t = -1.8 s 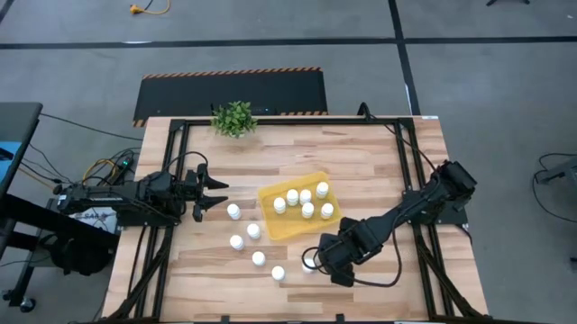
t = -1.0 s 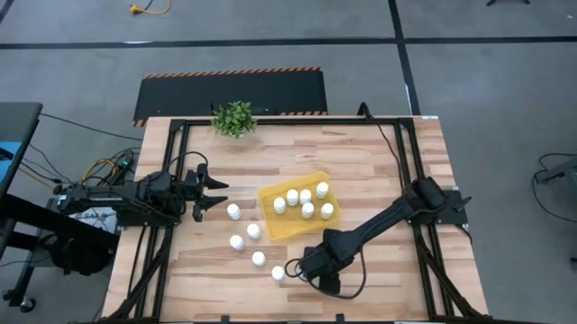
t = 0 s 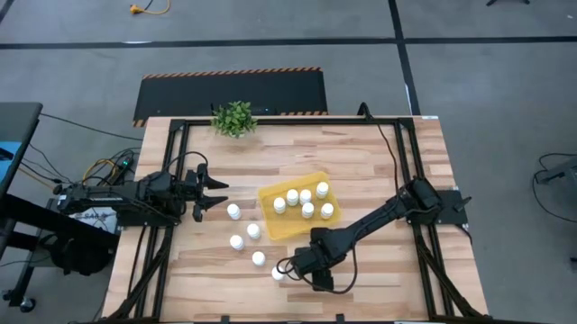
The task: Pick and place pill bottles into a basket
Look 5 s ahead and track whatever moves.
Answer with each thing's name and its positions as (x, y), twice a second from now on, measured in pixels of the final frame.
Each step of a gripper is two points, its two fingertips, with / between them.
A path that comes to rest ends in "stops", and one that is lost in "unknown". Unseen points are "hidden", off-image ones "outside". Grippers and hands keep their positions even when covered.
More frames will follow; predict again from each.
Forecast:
robot's right gripper: (317, 271)/(317, 256) (317, 271)/(315, 256) (315, 272)/(313, 257) (310, 274)/(308, 259) (308, 272)/(306, 257) (308, 271)/(306, 260) (298, 256)/(295, 244) (287, 214)/(286, 202) (289, 223)/(288, 213) (294, 225)/(293, 215) (293, 226)/(293, 215)

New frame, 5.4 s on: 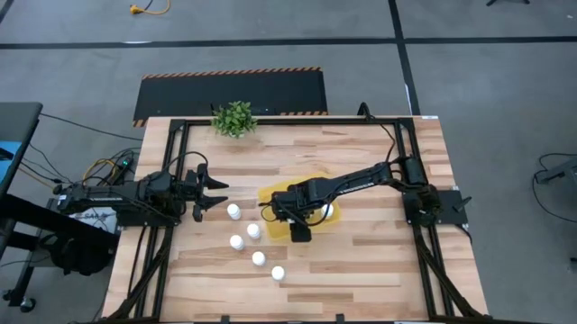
robot's right gripper: (293, 227)/(292, 215) (290, 228)/(289, 215) (283, 229)/(280, 216) (280, 224)/(277, 209) (316, 200)/(315, 181) (351, 209)/(350, 193) (356, 219)/(353, 204) (361, 225)/(357, 211) (358, 218)/(356, 204) stops

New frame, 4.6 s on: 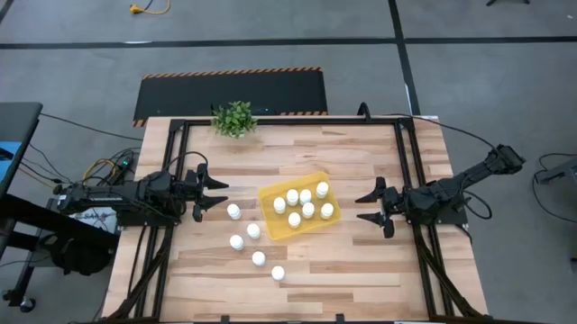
robot's left gripper: (229, 187)/(229, 197) (229, 187)/(229, 197) (229, 187)/(229, 197) (229, 182)/(229, 192) (223, 190)/(221, 201) (217, 182)/(216, 195) (235, 182)/(236, 194) (234, 183)/(235, 199) (233, 195)/(232, 211) (236, 198)/(235, 215) (237, 197)/(235, 216)

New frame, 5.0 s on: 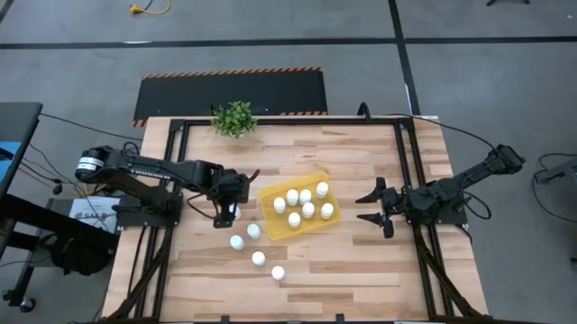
white pill bottle: (234, 212) (234, 212) (234, 212) (234, 212) (234, 212) (234, 209) (239, 196) (247, 191) (257, 191) (267, 192) (269, 192)
robot's left gripper: (237, 197)/(235, 216) (234, 199)/(233, 218) (235, 201)/(233, 219) (236, 203)/(234, 221) (236, 205)/(235, 219) (234, 207)/(234, 216) (237, 191)/(236, 201) (254, 186)/(253, 197) (270, 185)/(269, 196) stops

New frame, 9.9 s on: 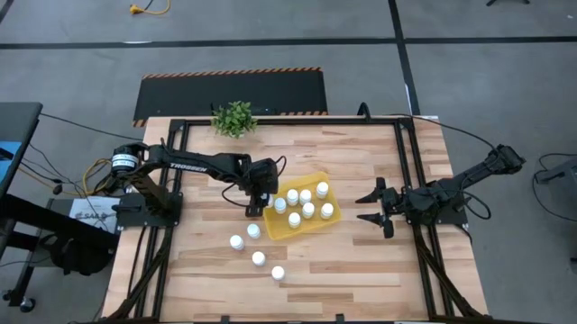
robot's left gripper: (269, 194)/(268, 204) (269, 194)/(268, 204) (270, 194)/(269, 205) (271, 195)/(270, 206) (271, 195)/(270, 205) (271, 195)/(270, 206) (272, 193)/(269, 208) (273, 192)/(269, 208) (267, 183)/(261, 200) (224, 193)/(218, 210) (216, 202)/(208, 218)

